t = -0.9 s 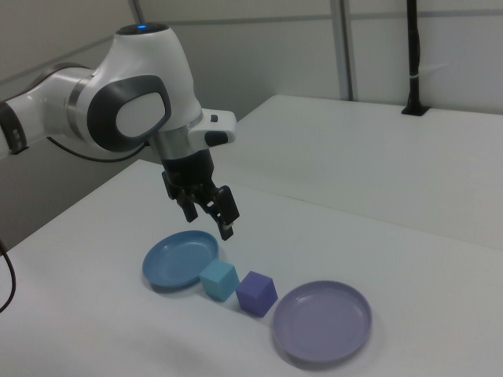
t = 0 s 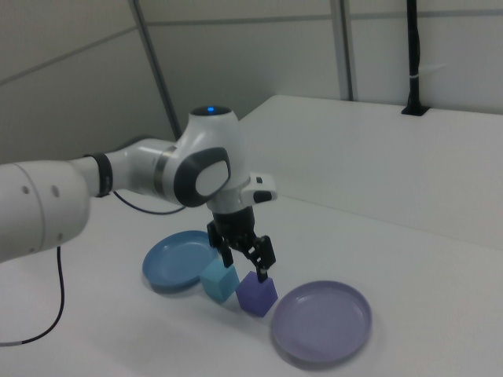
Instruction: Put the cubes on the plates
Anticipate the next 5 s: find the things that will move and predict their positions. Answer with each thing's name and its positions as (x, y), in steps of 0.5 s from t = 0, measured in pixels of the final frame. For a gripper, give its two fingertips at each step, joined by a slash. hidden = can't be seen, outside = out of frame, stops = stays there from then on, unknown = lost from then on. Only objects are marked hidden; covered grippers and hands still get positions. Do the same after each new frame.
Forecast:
purple cube: (256, 294) (258, 294) (260, 295) (281, 289) (304, 289) (321, 317) stops
light blue cube: (219, 280) (219, 280) (219, 280) (219, 280) (219, 280) (219, 280) (219, 280) (219, 279) (220, 272) (220, 265) (206, 259)
gripper: (263, 280)/(231, 266) (272, 299)/(241, 290) (271, 303)/(248, 295) (275, 290)/(257, 282) (317, 298)/(299, 287) (329, 313)/(302, 297) (265, 272)/(237, 260) (233, 279)/(205, 271) (232, 294)/(208, 287) (230, 282)/(212, 277) (193, 260)/(177, 256)

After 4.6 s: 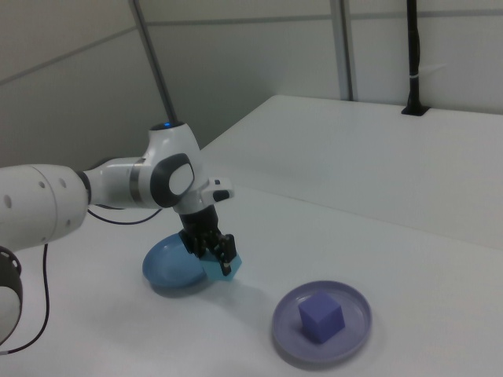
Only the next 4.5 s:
light blue cube: (220, 263) (202, 258) (183, 253) (185, 252) stops
gripper: (228, 275)/(209, 270) (187, 256)/(171, 252) (191, 262)/(172, 256) (184, 255)/(159, 249) (206, 252)/(178, 240) (185, 250)/(155, 234) (223, 224)/(193, 210) stops

